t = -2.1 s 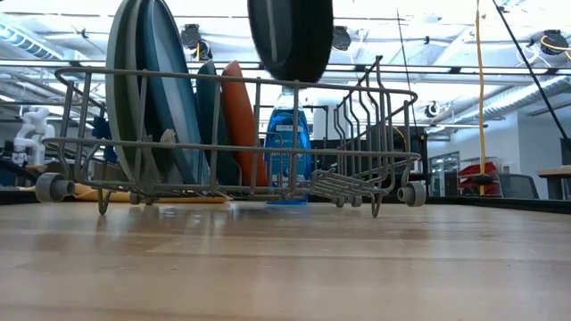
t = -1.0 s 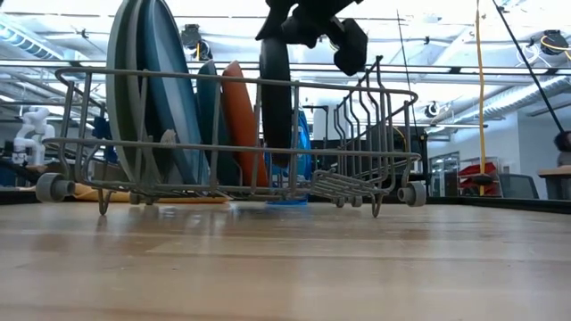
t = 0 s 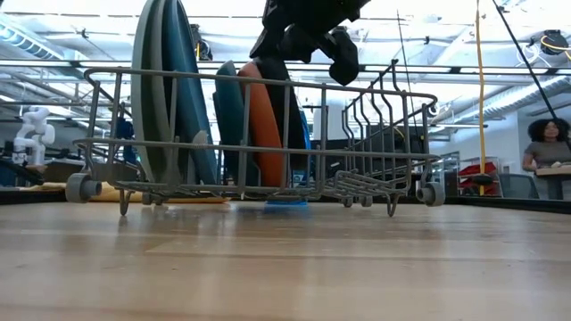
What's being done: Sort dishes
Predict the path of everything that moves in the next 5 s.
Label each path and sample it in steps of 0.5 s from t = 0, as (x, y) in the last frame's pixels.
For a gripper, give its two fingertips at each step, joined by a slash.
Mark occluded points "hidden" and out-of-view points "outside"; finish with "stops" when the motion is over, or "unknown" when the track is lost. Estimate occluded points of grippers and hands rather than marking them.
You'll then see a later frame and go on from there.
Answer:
small black plate: (281, 114) (311, 76) (341, 37) (327, 67) (312, 72) (298, 45) (282, 82) (280, 95) (282, 102) (284, 108) (280, 106)
gray wire dish rack: (259, 138) (259, 138) (259, 138) (259, 138) (235, 138) (229, 138) (229, 138) (232, 138) (235, 138) stops
robot's right gripper: (255, 65)/(255, 65) (263, 43)/(264, 43) outside outside/(315, 0) (310, 28)/(310, 29) outside (269, 20)/(270, 20) (275, 39)/(276, 40) (273, 46)/(277, 51) (267, 42)/(280, 58) (263, 26)/(279, 46)

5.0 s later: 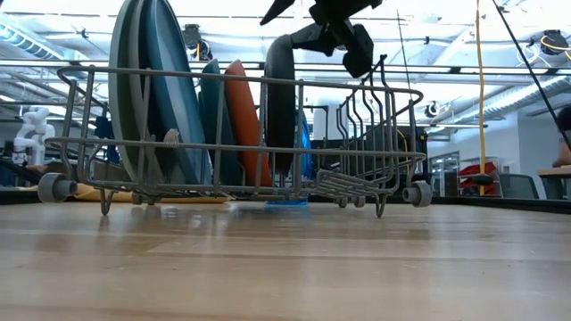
small black plate: (280, 106) (277, 107) (281, 108) (286, 108) (291, 108) (300, 113) (312, 122) (324, 132) stops
gray wire dish rack: (238, 138) (238, 138) (238, 138) (245, 137) (251, 137) stops
robot's right gripper: (263, 26)/(279, 46) (265, 21)/(281, 40) (272, 21)/(289, 40) (279, 13)/(296, 33) (281, 10)/(298, 30) (282, 10)/(303, 32) outside/(308, 28) outside/(305, 16) outside outside (333, 17)/(333, 17)

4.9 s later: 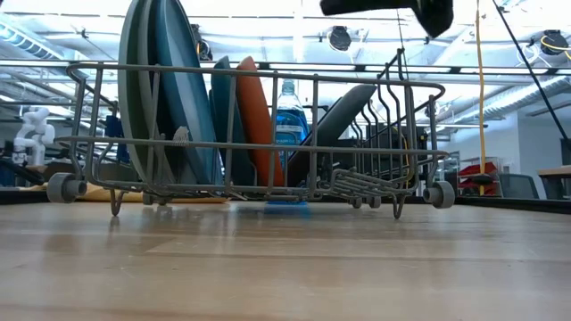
small black plate: (327, 134) (327, 134) (326, 134) (323, 133) (317, 130) (303, 123) (288, 120) (286, 118) (287, 111) (288, 116) (293, 120)
gray wire dish rack: (253, 136) (253, 136) (253, 136) (255, 136) (255, 136) (255, 136) (226, 136) (220, 136) (220, 136) (223, 136) (232, 136)
robot's right gripper: (321, 6)/(321, 6) (357, 76)/(357, 76) (371, 98)/(371, 98) (372, 114)/(372, 114) (358, 102)/(358, 102) (324, 88)/(324, 88) (300, 71)/(300, 71) (298, 83)/(298, 83) (303, 86)/(303, 86) (302, 84)/(302, 84) (323, 105)/(323, 105)

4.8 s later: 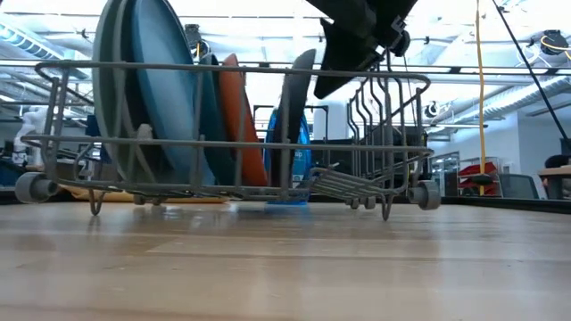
robot's left gripper: outside outside outside outside outside outside outside (94, 8)/(94, 8) (99, 63)/(99, 63) (103, 89)/(103, 89) (103, 89)/(103, 89)
robot's right gripper: (318, 100)/(318, 100) (327, 99)/(327, 99) (320, 41)/(320, 41) outside outside outside (465, 1)/(465, 1) (462, 47)/(462, 47) (457, 70)/(457, 70) (459, 83)/(459, 83) (455, 85)/(455, 85)

